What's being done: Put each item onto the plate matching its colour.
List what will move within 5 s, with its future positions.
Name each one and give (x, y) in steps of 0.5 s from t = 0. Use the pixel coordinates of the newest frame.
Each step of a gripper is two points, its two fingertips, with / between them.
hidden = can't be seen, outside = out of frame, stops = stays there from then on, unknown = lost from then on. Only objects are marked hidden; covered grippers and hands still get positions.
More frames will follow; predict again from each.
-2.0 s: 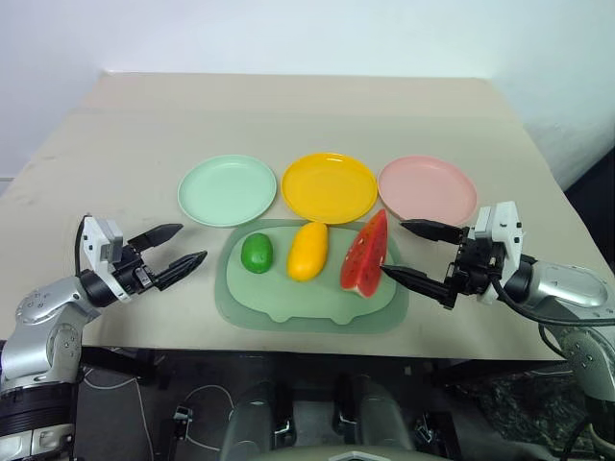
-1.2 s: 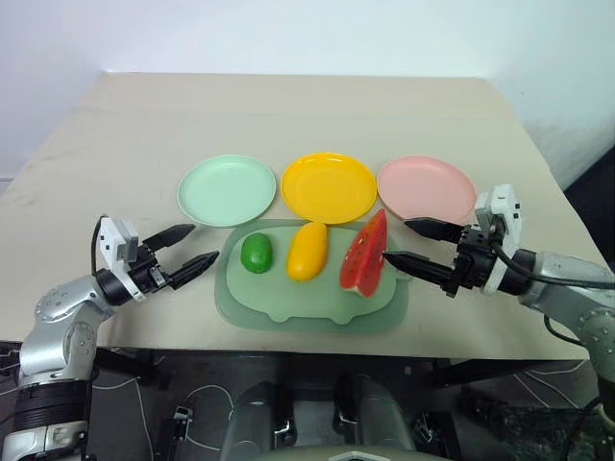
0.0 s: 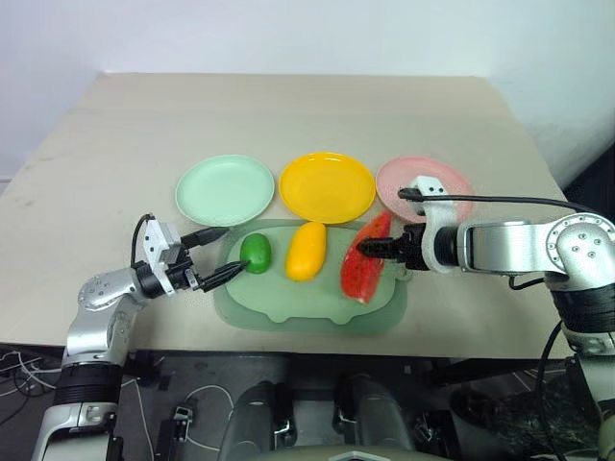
red watermelon slice: (365, 259) (370, 265) (394, 241) (421, 197) (425, 189) (428, 181) stops
yellow mango: (307, 252) (307, 252) (306, 252) (304, 252) (301, 252) (299, 252) (298, 252) (298, 252) (298, 252) (306, 238) (319, 215)
left gripper: (230, 229)/(249, 261) (232, 230)/(253, 262) (228, 235)/(248, 267) (224, 233)/(244, 265) (219, 234)/(241, 266) (214, 234)/(237, 266) (213, 230)/(235, 262) (212, 225)/(233, 258) (211, 219)/(232, 254) (212, 214)/(233, 250) (214, 213)/(237, 248)
right gripper: (375, 244)/(357, 247) (372, 255)/(356, 259) (391, 235)/(380, 238) (415, 192)/(406, 191) (413, 172)/(406, 168) (412, 152)/(406, 145) (381, 173)/(370, 169) (345, 202)/(331, 199) (309, 231)/(291, 229) (308, 230)/(292, 229) (319, 214)/(306, 214)

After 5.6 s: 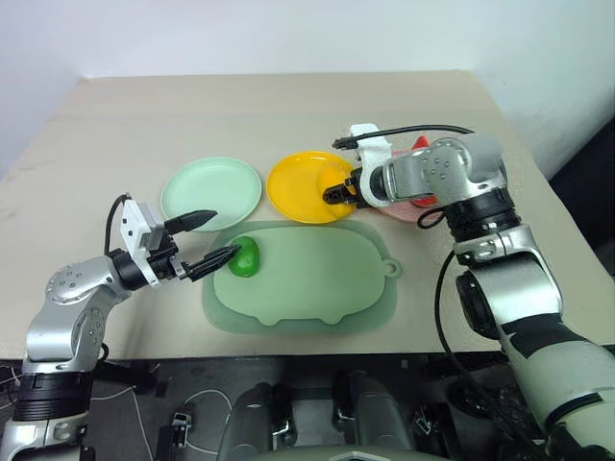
red watermelon slice: (425, 177) (423, 176) (421, 176) (423, 176) (430, 178) (433, 179) (437, 180) stops
yellow mango: (335, 188) (320, 183) (311, 182) (313, 182) (320, 182) (322, 183) (325, 183) stops
green lime: (243, 256) (242, 257) (240, 257) (242, 257) (248, 255) (250, 254) (253, 252) (250, 248) (229, 207) (211, 156) (226, 176)
left gripper: (217, 212)/(241, 247) (210, 222)/(234, 255) (202, 229)/(227, 260) (204, 223)/(228, 256) (203, 230)/(228, 260) (215, 242)/(240, 264) (246, 247)/(266, 258) (253, 246)/(271, 254) (233, 208)/(251, 213) (216, 161)/(233, 163) (229, 179)/(242, 183)
right gripper: (333, 194)/(323, 196) (318, 179)/(306, 177) (307, 168)/(293, 162) (352, 150)/(322, 170) (333, 214)/(311, 252) (335, 208)/(313, 246) (341, 199)/(315, 235) (344, 198)/(319, 233) stops

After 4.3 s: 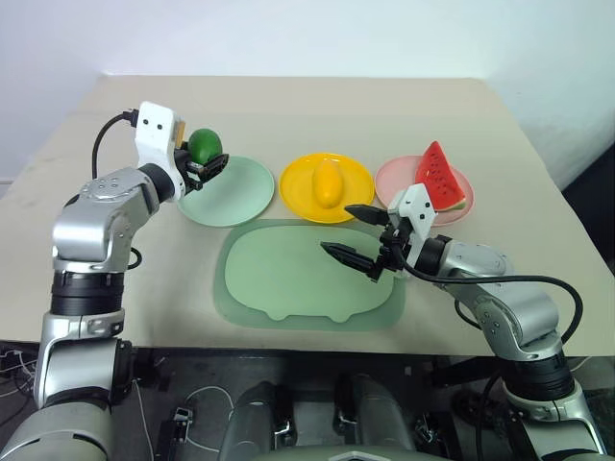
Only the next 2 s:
green lime: (205, 148) (220, 168) (231, 188) (235, 198) (241, 203)
left gripper: (211, 154)/(229, 156) (224, 172)/(238, 175) (225, 189)/(239, 183) (203, 198)/(228, 210) (189, 207)/(221, 230)
right gripper: (344, 207)/(320, 244) (345, 203)/(320, 239) (346, 199)/(320, 234) (357, 201)/(331, 236) (367, 210)/(340, 244)

